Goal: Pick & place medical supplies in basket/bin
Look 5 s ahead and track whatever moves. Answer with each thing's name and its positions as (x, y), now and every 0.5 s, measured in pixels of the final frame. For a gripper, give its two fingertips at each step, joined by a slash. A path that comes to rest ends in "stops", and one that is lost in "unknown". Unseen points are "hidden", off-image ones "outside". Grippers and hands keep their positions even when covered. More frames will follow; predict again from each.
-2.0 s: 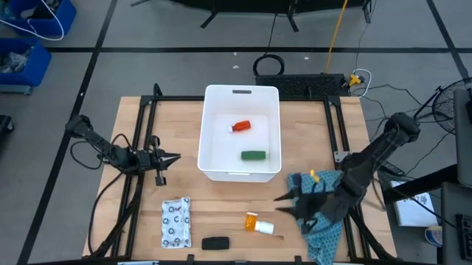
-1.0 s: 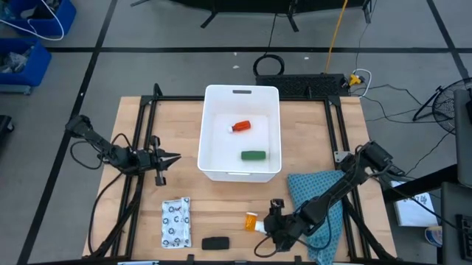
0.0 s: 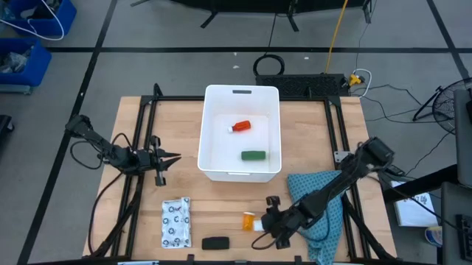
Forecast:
white pill bottle: (263, 225) (282, 206) (296, 166) (292, 152) (263, 124) (242, 117) (234, 127) (231, 142) (231, 145) stops
robot's right gripper: (264, 230)/(262, 222) (283, 212)/(279, 202) (296, 172)/(295, 162) (298, 163)/(297, 154) (267, 129)/(268, 119) (241, 121)/(240, 112) (235, 129)/(233, 122) (234, 146)/(230, 139) (236, 149)/(233, 142) (238, 146)/(234, 135) (238, 133)/(235, 121)

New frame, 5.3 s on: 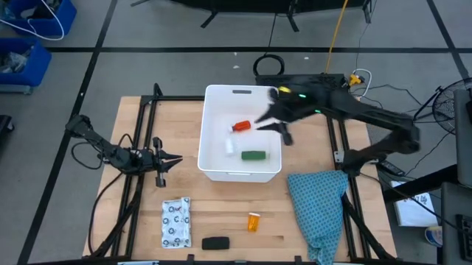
robot's left gripper: (182, 157)/(182, 159) (182, 157)/(182, 159) (182, 157)/(182, 159) (182, 157)/(182, 160) (182, 157)/(182, 160) (183, 161)/(183, 163) (186, 168)/(186, 169) (199, 187)/(199, 195) (198, 203)/(191, 221) (192, 209)/(183, 225) (191, 206)/(179, 218)
robot's right gripper: (258, 128)/(256, 123) (292, 153)/(292, 153) (303, 155)/(303, 154) (299, 166)/(299, 166) (293, 168)/(293, 168) stops

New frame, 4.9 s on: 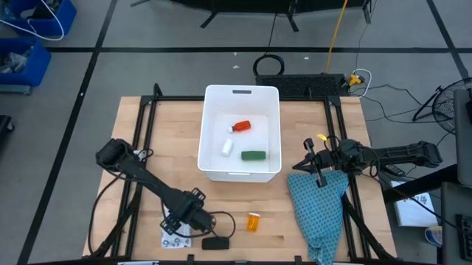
white patterned packet: (176, 222) (173, 225) (177, 226) (181, 229) (184, 233) (187, 236) (190, 222) (183, 194) (167, 152) (170, 134) (232, 135)
robot's left gripper: (190, 206)/(177, 219) (190, 209)/(179, 218) (183, 213)/(183, 213) (179, 211)/(179, 211) (168, 173)/(168, 173) (179, 214)/(179, 214) (201, 210)/(201, 210) (183, 177)/(183, 177) (163, 138)/(163, 138) (164, 118)/(164, 118) (225, 114)/(225, 114)

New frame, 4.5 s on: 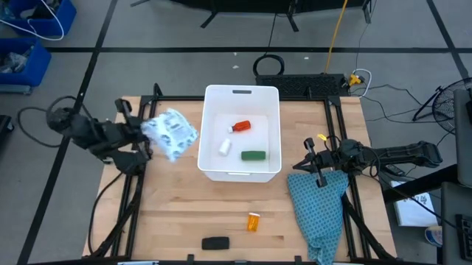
white pill bottle: (226, 147) (226, 147) (226, 147) (225, 148) (225, 150) (226, 154) (225, 159) (225, 164) stops
white patterned packet: (170, 134) (232, 135) (239, 138) (235, 142) (235, 141) (234, 138) (234, 142) (234, 146) stops
robot's left gripper: (164, 118)/(164, 118) (225, 114)/(225, 114) (231, 122)/(231, 122) (231, 126)/(231, 126) (231, 131)/(231, 131) (228, 123)/(228, 123) (232, 128)/(231, 130) (236, 120)/(231, 130) (218, 124)/(217, 128) (206, 147)/(206, 148) (194, 161)/(194, 162)

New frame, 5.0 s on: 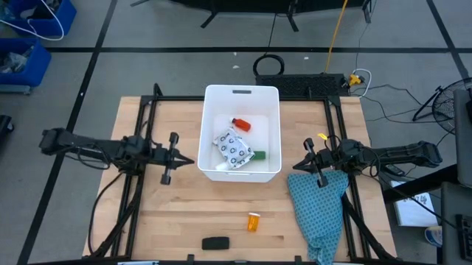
orange pill bottle: (253, 222) (253, 222) (253, 222) (253, 222) (253, 222) (253, 222) (253, 222) (253, 222) (253, 223) (254, 222) (269, 192)
robot's right gripper: (293, 168)/(293, 168) (293, 168)/(293, 168) (293, 168)/(293, 168) (297, 165)/(297, 165) (287, 180)/(287, 180) (262, 223)/(259, 219) (258, 228)/(246, 218) (260, 228)/(248, 220) (258, 224)/(247, 216) (256, 224)/(248, 218) (267, 206)/(259, 197)

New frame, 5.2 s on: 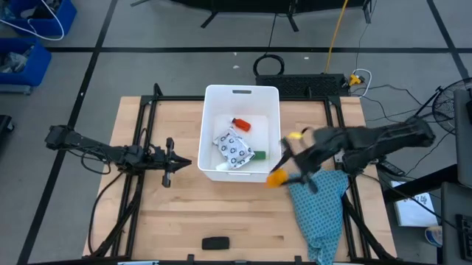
orange pill bottle: (277, 177) (286, 165) (295, 153) (282, 136) (246, 117) (248, 122) (250, 126) (251, 126) (252, 124) (254, 125) (258, 131)
robot's right gripper: (278, 188)/(270, 176) (295, 156)/(292, 145) (297, 159)/(295, 148) (282, 148)/(281, 137) (242, 121)/(242, 111) (249, 125)/(248, 117) (258, 134)/(256, 126) (255, 126)/(254, 114) (254, 123)/(254, 111) (282, 163)/(282, 162) (305, 161)/(305, 161)

